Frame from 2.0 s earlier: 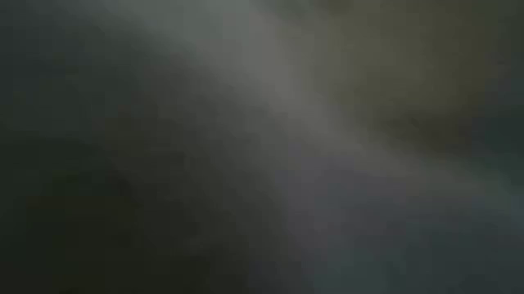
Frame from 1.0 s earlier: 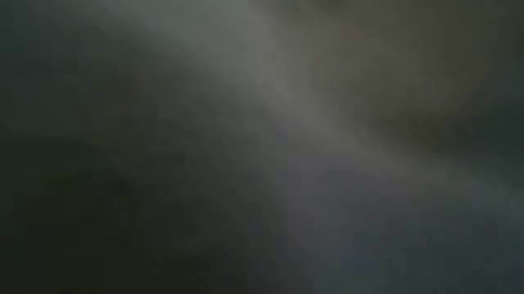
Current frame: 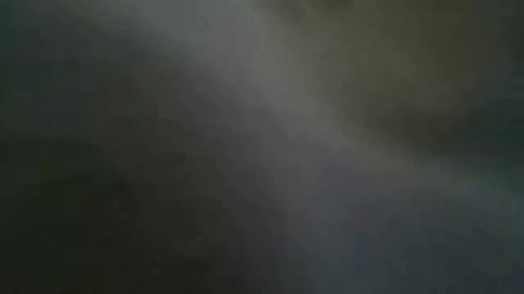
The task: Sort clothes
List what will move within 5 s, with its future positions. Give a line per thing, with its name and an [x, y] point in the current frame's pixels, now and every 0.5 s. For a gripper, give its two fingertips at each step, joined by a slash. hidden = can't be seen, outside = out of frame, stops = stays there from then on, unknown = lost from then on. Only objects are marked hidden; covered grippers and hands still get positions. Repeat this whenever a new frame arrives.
light gray garment: [262, 147] [262, 147] [262, 147] [262, 147] [262, 147] [262, 147] [270, 155] [262, 147] stops

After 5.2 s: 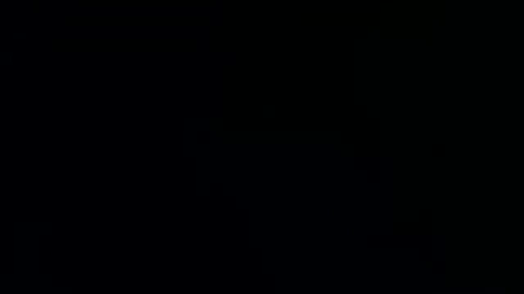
light gray garment: [262, 147] [262, 147] [262, 147] [262, 147] [262, 147] [262, 147] [262, 147] [255, 126] [229, 41] hidden [268, 51]
left gripper: outside outside outside outside outside outside outside outside outside [181, 17]/[178, 13] [181, 45]/[178, 42]

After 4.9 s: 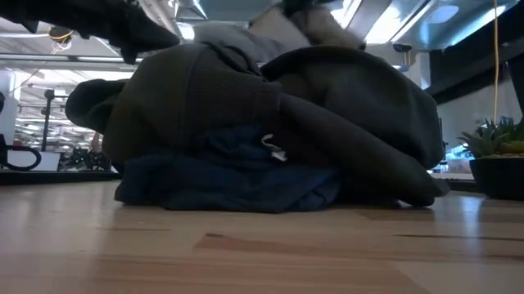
dark olive hoodie: [270, 117] [270, 117] [270, 117] [270, 117] [274, 114] [280, 102] [305, 94] [307, 102] [307, 111] stops
navy blue shorts: [229, 176] [229, 176] [229, 176] [229, 176] [228, 173] [225, 168] [174, 166] stops
left gripper: [180, 41]/[178, 38] [184, 48]/[180, 45] [184, 48]/[180, 45] [182, 49]/[179, 46] [179, 49]/[177, 46] [175, 47]/[172, 44] [177, 42]/[174, 39] [184, 37]/[182, 32] [186, 29]/[184, 25] [187, 25]/[184, 22] [185, 12]/[183, 8]
right gripper: [285, 16]/[292, 18] outside outside [260, 55]/[244, 37] [266, 60]/[248, 53] [258, 0]/[250, 0] outside outside [273, 13]/[265, 9] [284, 18]/[273, 12] outside

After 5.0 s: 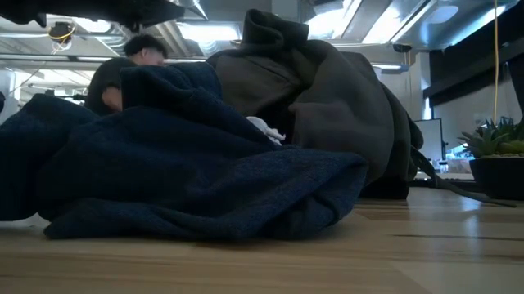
dark olive hoodie: [307, 113] [306, 112] [298, 108] [281, 98] [271, 88] [252, 37] [282, 65] [287, 80] [287, 83] [297, 86] [307, 88]
left gripper: [185, 12]/[183, 8] [182, 1]/[179, 0] [175, 0]/[172, 0] [172, 0]/[169, 0] [174, 0]/[171, 0] [177, 0]/[174, 0] stops
right gripper: outside [360, 59]/[354, 54] [346, 115]/[335, 108] [284, 75]/[280, 71] [272, 83]/[267, 78] [258, 16]/[254, 12] [299, 33]/[295, 29] [322, 43]/[317, 38] [288, 8]/[278, 2] outside outside

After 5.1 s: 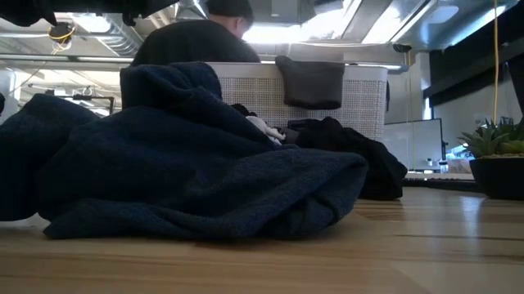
small black garment: [348, 162] [348, 162] [347, 161] [342, 141] [323, 79] [296, 15] [304, 39] [311, 64] stops
large black garment: [233, 147] [233, 147] [233, 147] [233, 147] [233, 147] [233, 147] [233, 147] [233, 147] [233, 147] [231, 120] [230, 70]
right gripper: outside [352, 90]/[346, 85] [356, 172]/[347, 163] [349, 135]/[345, 130] [328, 54]/[323, 52] [285, 2]/[280, 1] [275, 11]/[270, 7] [266, 20]/[259, 12] [234, 117]/[228, 106] [240, 102]/[226, 93] [237, 23]/[232, 20]

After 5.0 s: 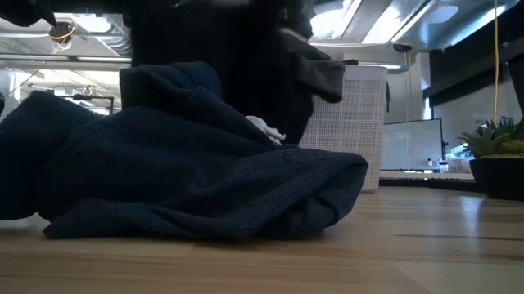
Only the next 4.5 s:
dark olive hoodie: [313, 86] [319, 73] [315, 86] [315, 86] [315, 86] [315, 86] hidden [315, 86] [315, 84] [315, 81]
navy blue shorts: [174, 166] [174, 166] [174, 166] [174, 166] [174, 166] [174, 166] [176, 170] [203, 158] [225, 118] [248, 76]
large black garment: [228, 73] [263, 27] [282, 42] [280, 56] [280, 57] [280, 57] [280, 57] [280, 57] hidden hidden
left gripper: [182, 2]/[178, 0] [182, 2]/[178, 0] [182, 2]/[178, 0] [182, 2]/[178, 0] [183, 8]/[180, 5] [184, 14]/[182, 9] [185, 22]/[183, 18] stops
right gripper: [237, 23]/[232, 20] outside [278, 0]/[273, 0] [300, 23]/[290, 17] [275, 67]/[279, 46] [246, 113]/[267, 76] [272, 156]/[249, 145] [261, 108]/[252, 101] [276, 91]/[268, 85] [293, 76]/[285, 72]

